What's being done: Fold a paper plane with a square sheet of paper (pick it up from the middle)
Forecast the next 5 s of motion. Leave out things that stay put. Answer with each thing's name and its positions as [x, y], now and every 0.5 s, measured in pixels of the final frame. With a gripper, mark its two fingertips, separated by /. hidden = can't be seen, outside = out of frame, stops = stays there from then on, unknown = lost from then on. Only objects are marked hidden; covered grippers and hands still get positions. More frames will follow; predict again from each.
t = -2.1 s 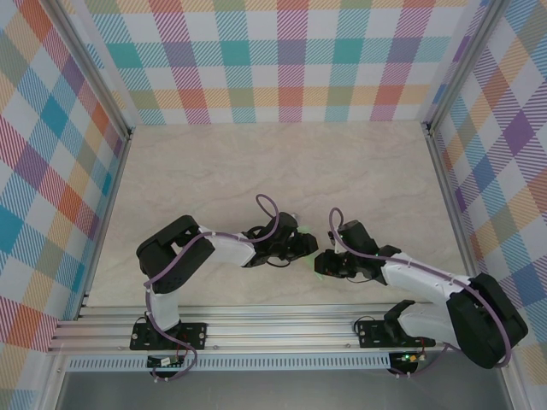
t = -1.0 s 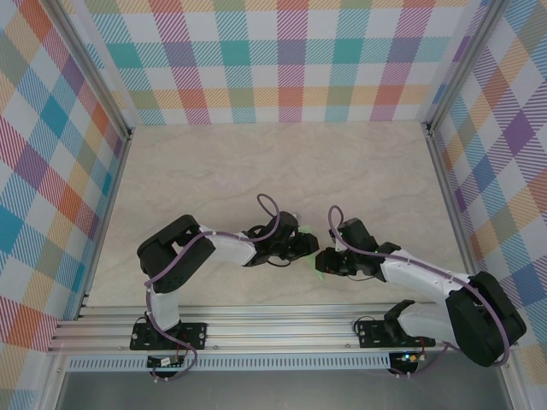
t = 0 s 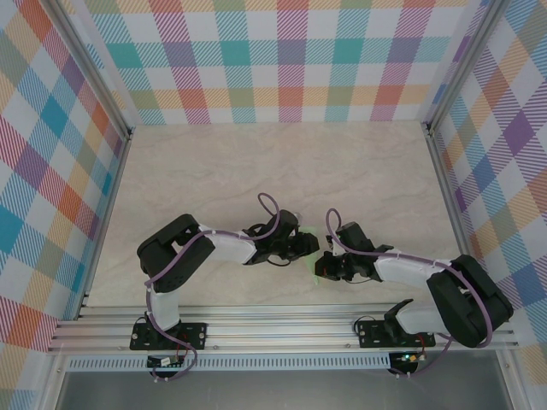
robot's right gripper: [315, 273]/[315, 273] [316, 276]/[317, 276] [316, 276]/[319, 277] [312, 270]/[314, 271] [310, 280]/[312, 280] [315, 289]/[317, 290] [309, 269]/[311, 270] [310, 276]/[311, 277] stops

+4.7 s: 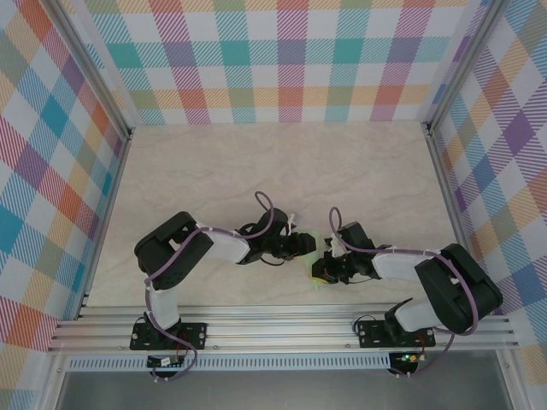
green folded paper: [309, 251] [309, 251] [309, 250] [308, 249] [307, 249] [307, 249] [305, 249] [301, 254] [297, 242] [292, 217] [289, 209]
robot's left gripper: [306, 250]/[315, 247] [306, 249]/[315, 244] [298, 229]/[308, 225] [294, 226]/[305, 222] [275, 222]/[291, 217] [281, 245]/[298, 241] [280, 245]/[297, 241] [269, 243]/[286, 238] [251, 240]/[269, 234] [216, 243]/[237, 235] [201, 246]/[223, 237]
robot's right gripper: [310, 277]/[311, 277] [310, 277]/[311, 278] [310, 277]/[311, 277] [307, 274]/[311, 276] [318, 253]/[329, 256] [311, 262]/[322, 265] [304, 264]/[312, 265] [301, 268]/[309, 267] [302, 264]/[303, 264] [291, 216]/[293, 216] [284, 216]/[295, 215]

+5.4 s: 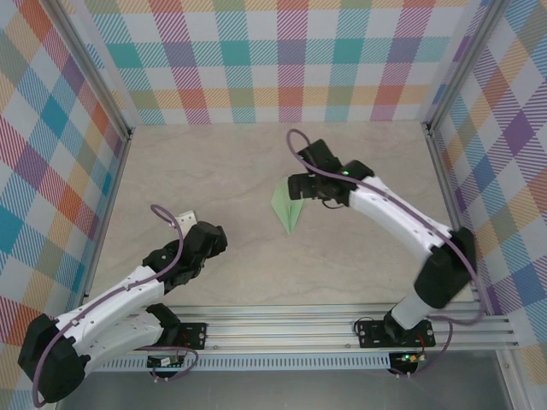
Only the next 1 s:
robot's left gripper: [188, 242]/[216, 232] [147, 226]/[177, 214] [164, 213]/[193, 207]
robot's right gripper: [297, 188]/[325, 185] [365, 216]/[395, 217] [361, 201]/[390, 201]

